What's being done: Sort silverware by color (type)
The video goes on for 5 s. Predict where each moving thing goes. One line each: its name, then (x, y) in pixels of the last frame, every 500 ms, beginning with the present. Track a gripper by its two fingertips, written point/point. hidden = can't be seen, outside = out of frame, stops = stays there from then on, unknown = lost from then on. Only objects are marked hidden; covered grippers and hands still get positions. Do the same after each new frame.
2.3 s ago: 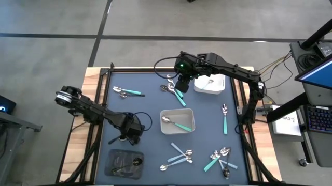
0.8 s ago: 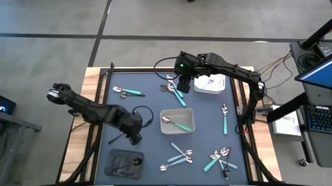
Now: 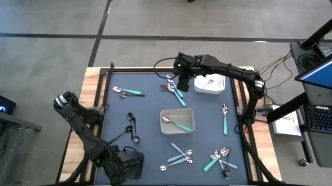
black spoon: (121, 135) (121, 135) (121, 135) (121, 135) (121, 135) (121, 135) (121, 135) hidden hidden (126, 166) (127, 165)
robot's left gripper: (122, 170)/(122, 171) (122, 164)/(123, 167) (126, 134)/(127, 137) (121, 132)/(123, 134) (121, 133)/(123, 135) (121, 132)/(123, 135) (125, 131)/(125, 131) (136, 138)/(136, 138) (137, 165)/(137, 165) (128, 161)/(129, 162) (130, 129)/(131, 130)

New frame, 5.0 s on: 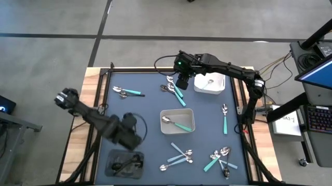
teal-handled spoon: (127, 91) (127, 91) (127, 91) (127, 91) (127, 90) (128, 91) (133, 84) (153, 90) (169, 99) (172, 110) (176, 120)
robot's left gripper: (130, 129)/(131, 130) (142, 105)/(142, 106) (129, 94)/(131, 97) (128, 90)/(129, 94) (129, 89)/(130, 92) (130, 89)/(130, 90) (134, 84)/(135, 84) (159, 87)/(159, 88) (176, 99)/(176, 99) (180, 112)/(180, 114) (175, 116)/(175, 118)

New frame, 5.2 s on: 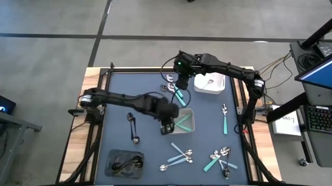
light-blue-handled spoon: (182, 153) (182, 153) (182, 153) (182, 153) (182, 153) (182, 153) (182, 153) (182, 153) (184, 151) (191, 133) (207, 92)
robot's left gripper: (170, 118)/(171, 121) (157, 121)/(158, 124) (150, 129)/(151, 131) (150, 129)/(150, 131) (148, 132)/(148, 134) (147, 133)/(148, 135) (143, 139)/(143, 142) (142, 140)/(142, 143) (142, 140)/(142, 143) (143, 138)/(143, 140) (145, 132)/(146, 134)
robot's right gripper: (180, 76)/(182, 73) (180, 76)/(182, 73) (163, 61)/(166, 58) (159, 64)/(161, 61) (166, 100)/(168, 98) (179, 141)/(182, 138) (179, 153)/(182, 150) (178, 152)/(180, 148) (180, 150)/(181, 149) (183, 136)/(184, 136) (203, 87)/(204, 86)

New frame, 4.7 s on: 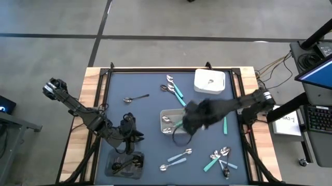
light-blue-handled spoon: (195, 121) (211, 82) (212, 78) (210, 84) stops
teal-handled spoon: (225, 119) (225, 119) (225, 119) (225, 119) (225, 119) (225, 119) (225, 120) (217, 119) (193, 113) (175, 114) (176, 122)
robot's left gripper: (144, 135)/(144, 138) (145, 129)/(146, 131) (147, 119)/(148, 121) (147, 122)/(148, 124) (146, 130)/(147, 132) (147, 130)/(147, 132) (147, 130)/(148, 132) (147, 130)/(147, 133) (147, 130)/(147, 133) (146, 134)/(146, 136) (145, 135)/(146, 137)
robot's right gripper: (193, 116)/(194, 115) (213, 76)/(213, 76) (211, 75)/(212, 74) (214, 87)/(218, 84) (222, 114)/(226, 112) (223, 120)/(226, 120) (226, 122)/(229, 121) (222, 124)/(223, 124) (194, 111)/(194, 111) (177, 115)/(178, 114) (178, 125)/(179, 122)

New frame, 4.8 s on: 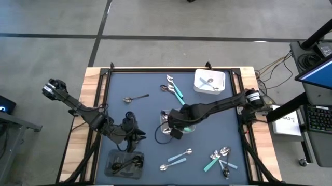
teal-handled spoon: (216, 159) (216, 159) hidden hidden hidden hidden hidden hidden (178, 122) stops
robot's right gripper: (176, 123)/(177, 121) (189, 131)/(192, 128) (204, 152)/(208, 151) (210, 164)/(214, 162) (212, 165)/(211, 161) (212, 166)/(211, 162) (214, 164)/(213, 163) (195, 139)/(195, 137) (173, 121)/(173, 119) (173, 132)/(175, 127) (181, 157)/(182, 153)

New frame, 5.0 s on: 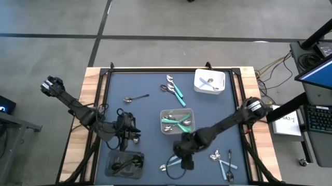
light-blue-handled spoon: (173, 164) (173, 164) (173, 164) (173, 163) (174, 164) (180, 145) (196, 101) (207, 80) stops
robot's left gripper: (140, 132)/(140, 135) (139, 132)/(139, 135) (139, 133)/(139, 136) (139, 133)/(139, 136) (138, 132)/(138, 135) (138, 132)/(138, 135) (136, 129)/(137, 132) (137, 118)/(138, 121) (137, 119)/(138, 122) (136, 125)/(136, 127) (137, 130)/(137, 133)
robot's right gripper: (181, 157)/(182, 153) (178, 167)/(178, 164) (177, 166)/(177, 163) (177, 164)/(176, 160) (178, 164)/(178, 163) (173, 154)/(173, 153) (196, 103)/(196, 102) (214, 79)/(215, 79) (212, 77)/(215, 75) (193, 108)/(195, 106) (186, 153)/(186, 150)

